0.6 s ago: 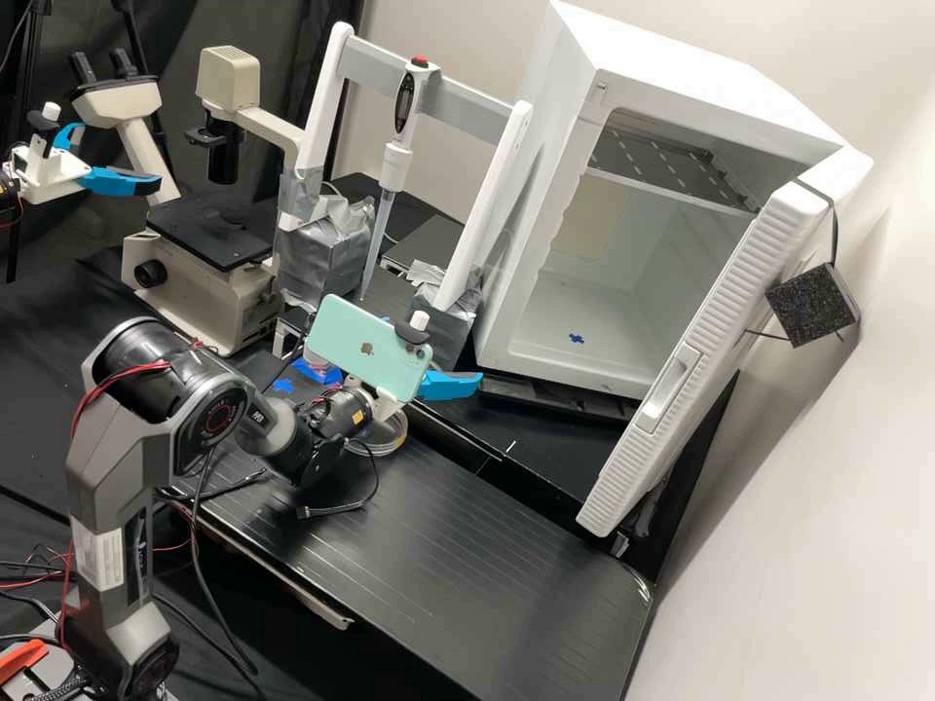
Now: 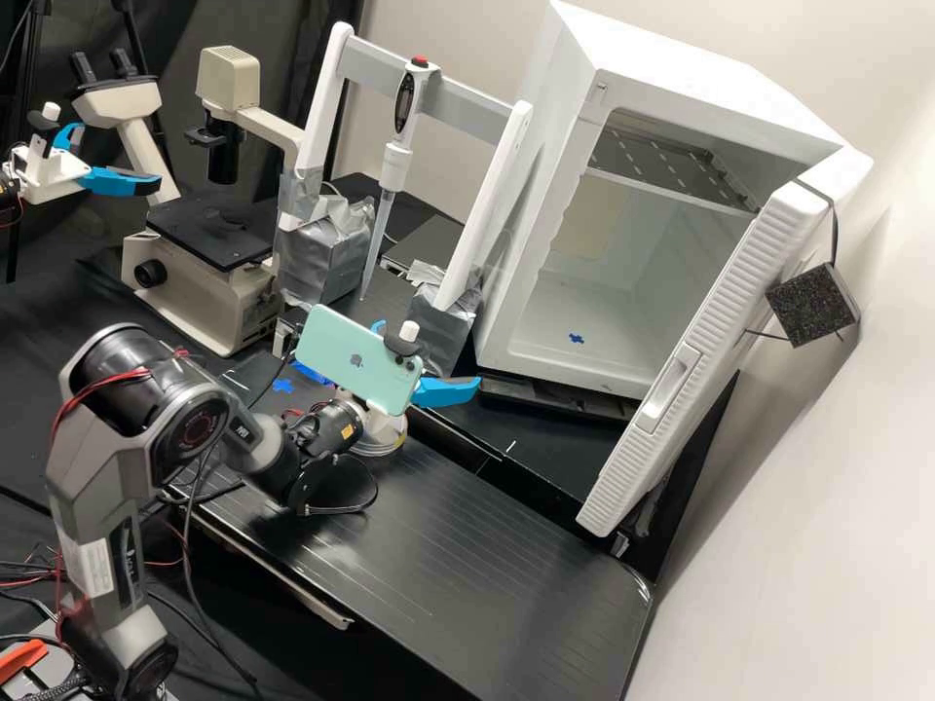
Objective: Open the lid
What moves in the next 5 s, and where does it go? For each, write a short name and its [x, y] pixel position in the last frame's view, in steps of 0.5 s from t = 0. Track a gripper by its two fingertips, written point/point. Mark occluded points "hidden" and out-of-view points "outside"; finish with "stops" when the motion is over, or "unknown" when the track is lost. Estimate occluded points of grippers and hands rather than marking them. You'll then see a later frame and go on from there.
clear petri dish lid: [373, 419] [373, 419] [373, 419] [373, 419] [373, 419] [373, 419] [373, 419] [374, 416] [379, 408] [383, 400] [409, 425]
robot's right gripper: [475, 381]/[407, 337] [434, 411]/[359, 364] [419, 422]/[342, 382] [422, 431]/[345, 389] [423, 439]/[348, 396] [417, 433]/[359, 399] [418, 434]/[360, 399] [417, 433]/[359, 398] [418, 432]/[359, 397] [422, 418]/[362, 380] [468, 469]/[417, 415]

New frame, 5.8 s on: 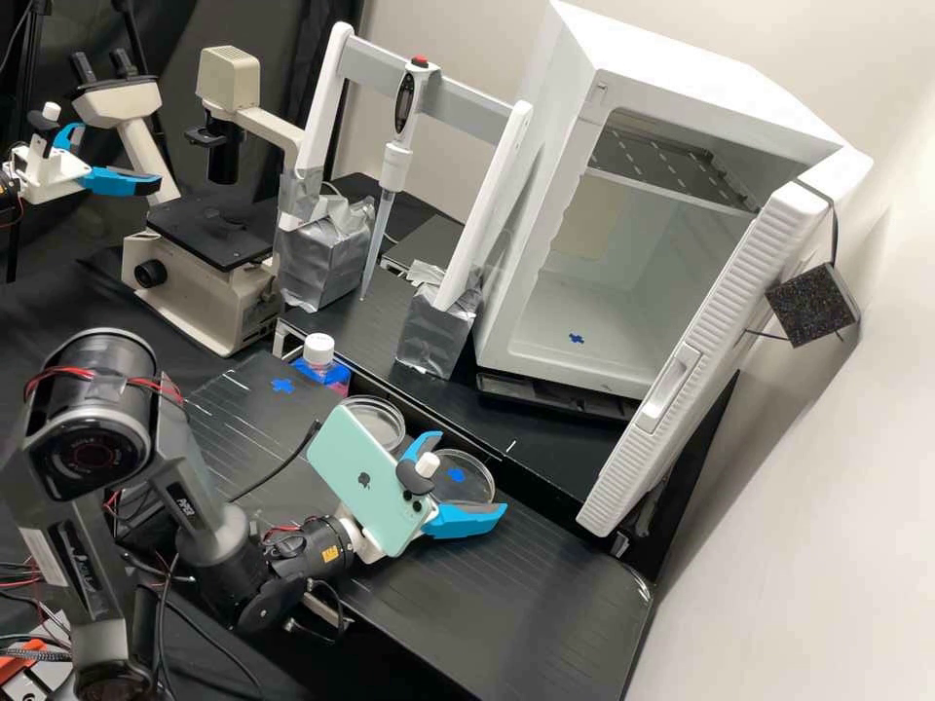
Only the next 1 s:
robot's right gripper: [500, 514]/[454, 457] [508, 525]/[449, 453] [513, 513]/[455, 435]

